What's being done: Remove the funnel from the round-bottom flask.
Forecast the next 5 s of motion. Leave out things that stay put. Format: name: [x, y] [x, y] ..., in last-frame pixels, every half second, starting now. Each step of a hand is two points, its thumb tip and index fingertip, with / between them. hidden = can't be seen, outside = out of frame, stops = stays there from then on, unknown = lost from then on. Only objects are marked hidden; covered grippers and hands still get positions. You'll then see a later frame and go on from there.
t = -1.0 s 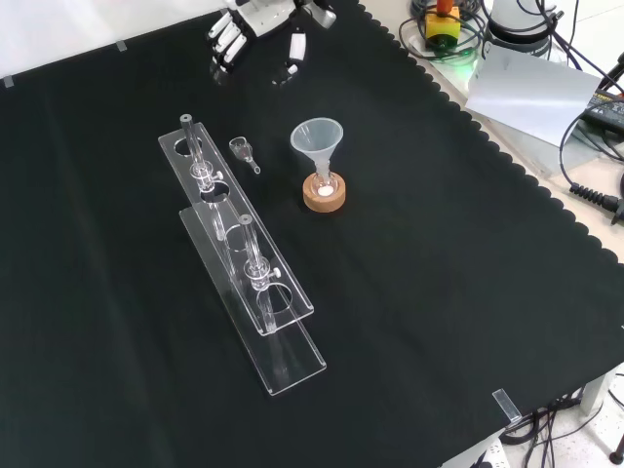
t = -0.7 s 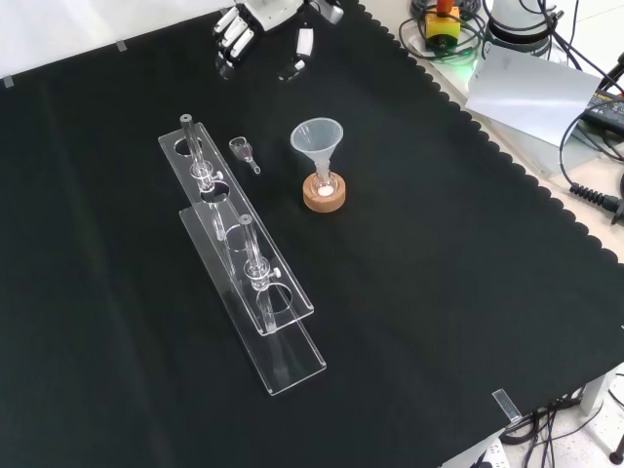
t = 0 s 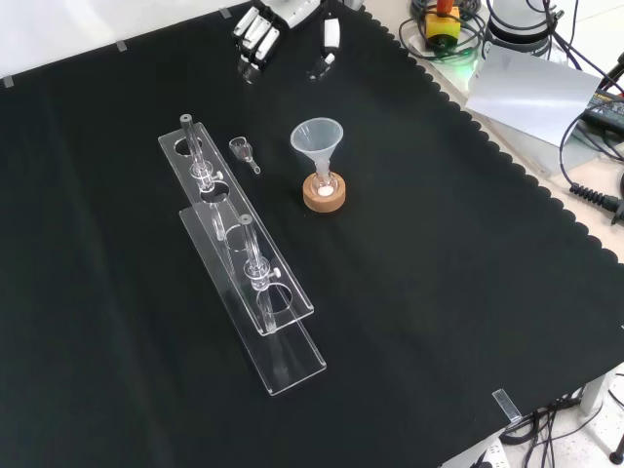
translucent plastic funnel: [318, 144] [318, 144] [318, 144] [318, 144] [318, 144] [318, 144] [318, 144] [318, 144] [318, 143] [319, 140] [322, 132]
white five-fingered robot hand: [313, 77]/[251, 79] [331, 88]/[260, 98] [348, 104]/[272, 126] [354, 113]/[282, 139] [360, 121]/[293, 153] [358, 127]/[291, 160] [356, 132]/[290, 165] [353, 135]/[288, 168] [351, 136]/[288, 169] [350, 136]/[289, 166] [352, 128]/[293, 157]

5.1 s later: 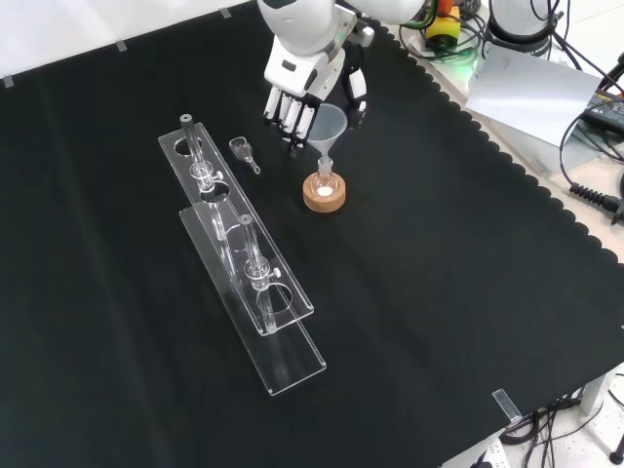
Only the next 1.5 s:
translucent plastic funnel: [323, 131] [328, 118] [327, 105] [323, 91]
white five-fingered robot hand: [353, 127]/[293, 155] [358, 117]/[299, 145] [358, 105]/[298, 131] [355, 91]/[292, 116]

